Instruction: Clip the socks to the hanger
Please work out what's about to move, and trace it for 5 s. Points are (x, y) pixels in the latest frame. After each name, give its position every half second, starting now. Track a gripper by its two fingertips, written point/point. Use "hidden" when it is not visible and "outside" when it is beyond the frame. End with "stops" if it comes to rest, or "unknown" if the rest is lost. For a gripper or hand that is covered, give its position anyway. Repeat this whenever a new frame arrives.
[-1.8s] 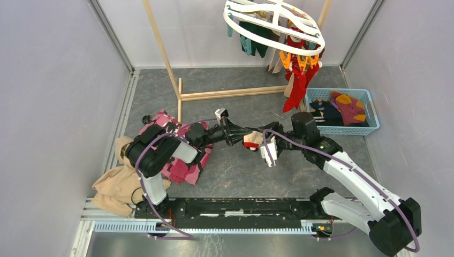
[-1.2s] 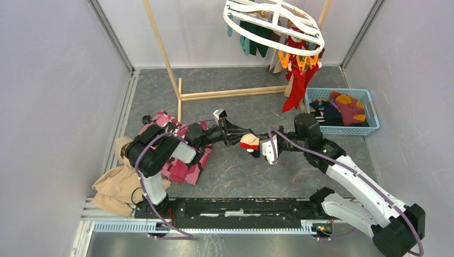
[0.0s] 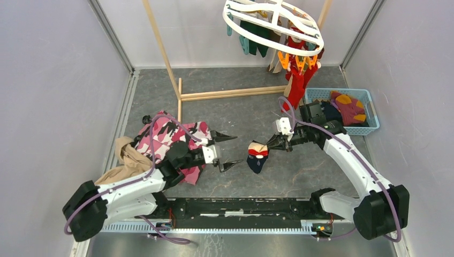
navy sock with red and beige cuff: (258, 156) (258, 158) (257, 155) (256, 153) (256, 155) (258, 158) (267, 151) (271, 145) (274, 139) (276, 133) (277, 131)
robot's left gripper: (237, 137)/(243, 158) (254, 145)/(255, 151) (252, 147)/(252, 147) (250, 140)/(250, 140) (254, 138)/(254, 138) (258, 131)/(259, 133) (234, 120)/(243, 131) (240, 102)/(248, 112) (256, 90)/(268, 98) (256, 96)/(271, 106) (264, 73)/(281, 78)
robot's right gripper: (263, 147)/(263, 147) (263, 149)/(263, 149) (264, 155)/(262, 143) (262, 150)/(260, 136) (259, 145)/(259, 145) (260, 151)/(260, 151) (270, 144)/(270, 144) (276, 133)/(276, 133) (280, 123)/(280, 123) stops

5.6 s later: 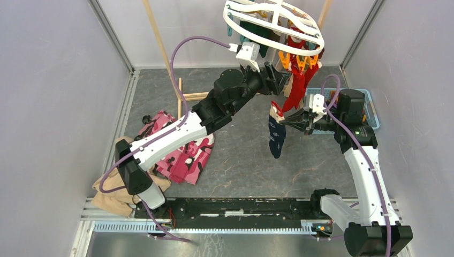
navy sock with red and beige cuff: (277, 131) (277, 131) (277, 131) (280, 122) (283, 113) (283, 104) (279, 100) (278, 98) (280, 95) stops
robot's left gripper: (273, 70)/(290, 73) (278, 58)/(294, 60) (284, 52)/(296, 53) (287, 53)/(292, 54) (286, 54)/(291, 55) (286, 54)/(291, 54) (286, 55)/(290, 55) (286, 55)/(290, 55) (286, 55)/(291, 55) (287, 54)/(292, 54) (283, 54)/(296, 55)
robot's right gripper: (280, 120)/(280, 120) (280, 120)/(280, 120) (280, 120)/(280, 120) (282, 117)/(282, 117) (287, 98)/(287, 98) (288, 88)/(288, 88) (284, 83)/(284, 83) (284, 82)/(284, 82) (285, 76)/(285, 76) stops

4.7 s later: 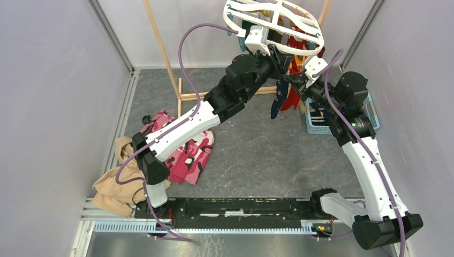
navy sock with red and beige cuff: (282, 92) (284, 93) (287, 94) (281, 93) (280, 94) (279, 93) (275, 92) (272, 91) (272, 91) (274, 92) (278, 94)
navy sock with red and beige cuff: (327, 110) (327, 110) (327, 110) (327, 110) (327, 110) (327, 110) (327, 110) (327, 110) (332, 99) (333, 97) (329, 103)
robot's left gripper: (287, 54)/(292, 54) (280, 55)/(298, 56) (271, 67)/(291, 70) (253, 104)/(267, 118) (218, 127)/(234, 143) (212, 131)/(228, 146) (199, 127)/(216, 138) stops
robot's right gripper: (286, 74)/(286, 74) (287, 74)/(287, 74) (285, 81)/(292, 74) (290, 103)/(303, 85) (308, 119)/(321, 106) (324, 115)/(340, 107) (334, 107)/(344, 104) (328, 112)/(336, 109) (341, 98)/(341, 98) (338, 101)/(338, 101) (340, 96)/(340, 96)

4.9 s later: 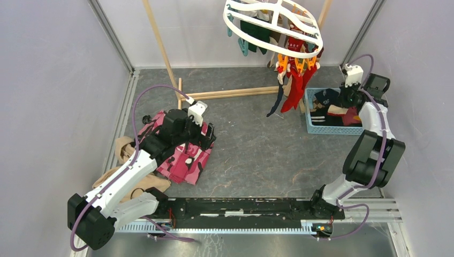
navy sock with red and beige cuff: (331, 102) (320, 107) (298, 122) (277, 135) (273, 139) (273, 145) (266, 146) (252, 140) (255, 141) (254, 144) (248, 150)
robot's left gripper: (199, 127)/(215, 137) (204, 127)/(219, 138) (224, 135)/(233, 147) (258, 152)/(265, 161) (270, 149)/(278, 155) (278, 149)/(278, 149) (259, 145)/(259, 145) (248, 136)/(248, 136) (256, 135)/(256, 135) (257, 132)/(257, 132) (249, 136)/(248, 132)
robot's right gripper: (339, 98)/(339, 98) (336, 93)/(336, 93) (307, 125)/(307, 125) (285, 135)/(285, 135) (280, 136)/(280, 136) (279, 137)/(279, 137) (280, 142)/(285, 129) (283, 148)/(284, 126) (274, 148)/(274, 126) (257, 142)/(258, 130) (256, 140)/(256, 140)

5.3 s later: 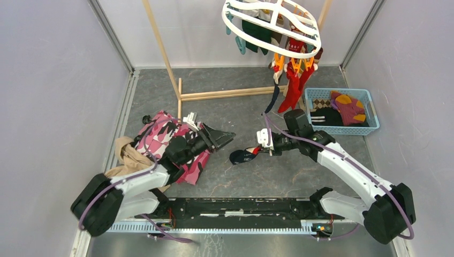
robot's left gripper: (233, 138)/(235, 134) (240, 149)/(246, 163) (247, 150)/(249, 156) (243, 149)/(243, 149) (238, 139)/(238, 139) (243, 141)/(243, 141) (248, 145)/(248, 145) (241, 143)/(245, 149) (236, 136)/(242, 152) (249, 138)/(249, 138) (241, 122)/(244, 131)
robot's right gripper: (255, 150)/(255, 150) (253, 150)/(253, 150) (253, 151)/(253, 150) (255, 138)/(254, 121) (253, 143)/(253, 127) (261, 149)/(257, 130) (258, 148)/(255, 137) (254, 143)/(254, 143) (255, 144)/(255, 144) (257, 149)/(257, 149) (259, 151)/(259, 151)

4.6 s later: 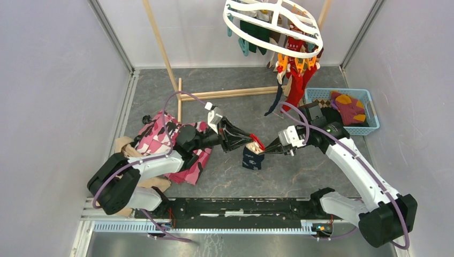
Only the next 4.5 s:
robot's left gripper: (252, 135)/(253, 138) (235, 120)/(239, 128) (230, 101)/(238, 110) (231, 67)/(243, 70) (232, 47)/(245, 47) (237, 46)/(250, 45) (238, 44)/(250, 44) (239, 42)/(251, 43) (238, 42)/(250, 42) (237, 39)/(249, 39)
robot's right gripper: (258, 153)/(258, 153) (260, 149)/(260, 149) (260, 144)/(260, 144) (260, 142)/(260, 142) stops

